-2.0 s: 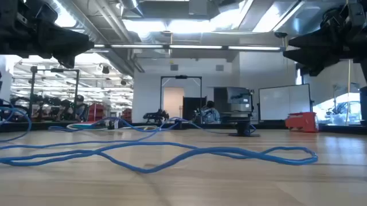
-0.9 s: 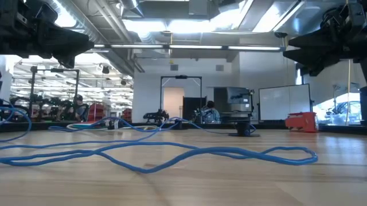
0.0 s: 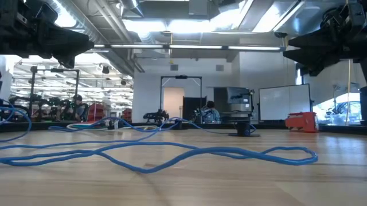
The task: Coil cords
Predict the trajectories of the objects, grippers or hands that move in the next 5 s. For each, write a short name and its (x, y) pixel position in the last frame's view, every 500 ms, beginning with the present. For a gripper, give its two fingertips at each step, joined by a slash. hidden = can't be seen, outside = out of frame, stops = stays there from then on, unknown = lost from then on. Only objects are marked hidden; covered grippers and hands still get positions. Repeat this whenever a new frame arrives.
robot's left gripper: (95, 45)/(90, 41) (95, 45)/(90, 40) (95, 45)/(90, 41) (95, 45)/(90, 41) (95, 45)/(90, 40) (95, 41)/(91, 39) (94, 24)/(90, 20) (104, 19)/(102, 16) (143, 29)/(143, 26) (151, 38)/(151, 37) (152, 29)/(152, 28)
robot's right gripper: (287, 43)/(282, 54) (287, 43)/(282, 54) (287, 43)/(282, 54) (287, 43)/(282, 54) (287, 43)/(282, 54) (287, 43)/(282, 54) (287, 42)/(282, 53) (286, 33)/(279, 45) (271, 76)/(264, 78) (263, 122)/(255, 110) (251, 122)/(246, 113)

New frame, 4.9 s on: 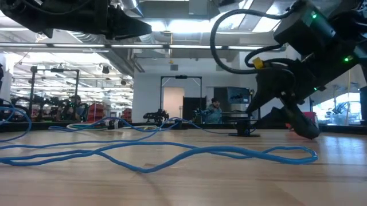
black spool: (244, 128) (229, 97) (215, 67) (207, 60) (202, 70) (201, 73) (201, 73) (201, 73) (198, 77) (194, 81) (190, 80)
robot's left gripper: (152, 29)/(152, 28) (152, 30)/(152, 28) (156, 44)/(155, 41) (181, 67)/(181, 66) (195, 81)/(196, 81) (196, 93)/(199, 96) (194, 106)/(196, 108) (192, 113)/(193, 115) (182, 120)/(182, 120) (158, 90)/(158, 90) (159, 50)/(159, 50)
robot's right gripper: (252, 125)/(247, 112) (243, 111)/(242, 110) (227, 64)/(227, 64) (214, 69)/(214, 69) (211, 76)/(211, 76) (211, 76)/(211, 76) (211, 76)/(211, 76) (211, 77)/(211, 77) (208, 72)/(208, 72) (204, 79)/(204, 79) (201, 79)/(201, 79)

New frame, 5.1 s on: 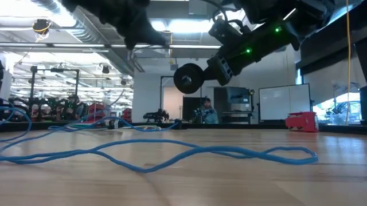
black spool: (189, 78) (183, 55) (178, 32) (188, 10) (198, 2) (198, 5) (192, 5) (186, 4) (188, 1) hidden hidden
long blue cord: (135, 142) (138, 142) (140, 141) (143, 141) (143, 141) (141, 140) (140, 139) (140, 138) (139, 136) (140, 131) (140, 125)
robot's left gripper: (167, 42)/(167, 42) (194, 50)/(195, 50) (191, 55)/(191, 55) (189, 59)/(189, 59) (188, 61)/(188, 61) (170, 43)/(170, 42) (172, 5)/(172, 5) (191, 10)/(191, 10) (194, 20)/(194, 20) (192, 28)/(192, 28) (175, 51)/(175, 51)
robot's right gripper: (199, 78)/(200, 78) (193, 66)/(193, 66) (188, 35)/(189, 35) (199, 9)/(200, 9) outside (211, 18)/(211, 18) (202, 41)/(203, 41) (191, 27)/(192, 27) outside outside outside

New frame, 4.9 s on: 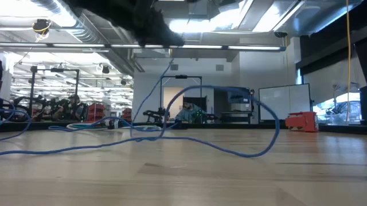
black spool: hidden (199, 17) (180, 33) (186, 2) hidden hidden (209, 0) (203, 19) (188, 31) (185, 11) hidden
long blue cord: (143, 127) (128, 118) (123, 117) (126, 124) (129, 116) (133, 110) (129, 106) (111, 100) (114, 94) (124, 97) (120, 99)
robot's left gripper: (182, 46)/(183, 46) (158, 22)/(158, 22) outside (187, 16)/(187, 16) (187, 19)/(187, 19) (185, 28)/(185, 28) (178, 38)/(178, 38) (157, 14)/(157, 14) outside (192, 6)/(192, 6) (194, 13)/(194, 12)
robot's right gripper: outside (208, 21)/(208, 21) (191, 36)/(191, 36) (183, 12)/(183, 12) outside outside outside (216, 18)/(216, 18) (195, 39)/(196, 39) (184, 18)/(184, 18) outside

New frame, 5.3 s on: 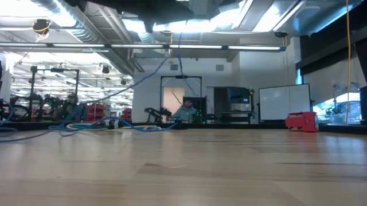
black spool: hidden hidden (200, 1) (193, 10) (181, 26) (176, 21) hidden hidden hidden hidden hidden
long blue cord: (114, 97) (100, 105) (91, 105) (91, 106) (94, 111) (100, 110) (110, 106) (120, 106) (125, 111) stops
robot's left gripper: (192, 20)/(192, 20) (179, 31)/(179, 31) (150, 12)/(150, 12) outside outside (183, 9)/(183, 9) (184, 13)/(184, 13) (184, 29)/(184, 29) (185, 11)/(186, 7) (197, 28)/(201, 19) (201, 24)/(203, 20)
robot's right gripper: outside outside outside (200, 29)/(200, 29) (191, 36)/(191, 36) (186, 17)/(187, 17) outside outside outside stops

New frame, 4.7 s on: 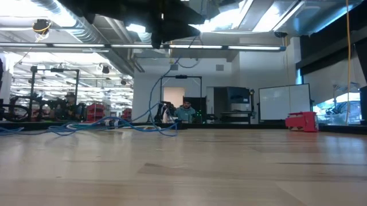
long blue cord: (126, 112) (126, 112) (110, 119) (104, 122) (105, 122) (106, 122) (107, 121) (108, 119) stops
robot's left gripper: (199, 31)/(203, 22) (201, 26)/(202, 25) (165, 94)/(165, 94) (126, 136)/(125, 136) (127, 87)/(123, 86) (191, 4)/outside (200, 21)/(204, 16) (196, 35)/(198, 31) (195, 41)/(195, 41) (195, 42)/(195, 41) (192, 56)/(193, 54)
robot's right gripper: outside outside outside outside outside outside outside (193, 13)/(193, 13) (193, 16)/(193, 16) (192, 11)/(192, 11) (192, 12)/(192, 12)

